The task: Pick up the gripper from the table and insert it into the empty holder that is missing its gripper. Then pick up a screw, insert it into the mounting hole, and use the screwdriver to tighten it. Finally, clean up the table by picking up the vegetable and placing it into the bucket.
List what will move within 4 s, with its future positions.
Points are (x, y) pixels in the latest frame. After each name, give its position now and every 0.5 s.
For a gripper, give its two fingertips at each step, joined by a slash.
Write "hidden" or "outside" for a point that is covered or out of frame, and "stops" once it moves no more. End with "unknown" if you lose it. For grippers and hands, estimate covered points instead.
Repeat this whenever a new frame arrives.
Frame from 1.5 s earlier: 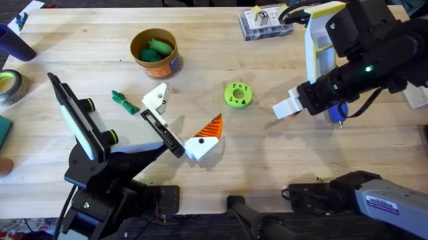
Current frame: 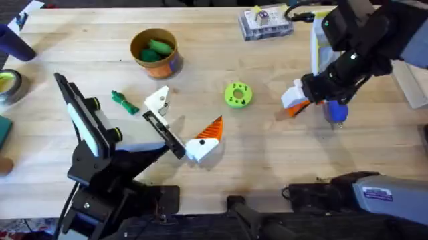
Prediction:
orange gripper finger piece: (298, 107) (299, 106) (262, 91) (226, 92) (202, 102) (197, 101) (185, 95) (179, 99) (179, 101)
robot's left gripper: (195, 91)/(222, 117) (195, 91)/(222, 117) (198, 93)/(224, 120) (211, 105)/(231, 138) (210, 104)/(231, 138) (210, 104)/(231, 137) (201, 97)/(226, 126) (202, 98)/(226, 127) (204, 99)/(228, 130)
robot's right gripper: (290, 107)/(315, 103) (301, 107)/(301, 107) (266, 93)/(266, 93) (236, 90)/(236, 90) (213, 102)/(213, 102) (210, 102)/(210, 102) (193, 93)/(193, 93) (183, 100)/(183, 100) (178, 101)/(180, 106)

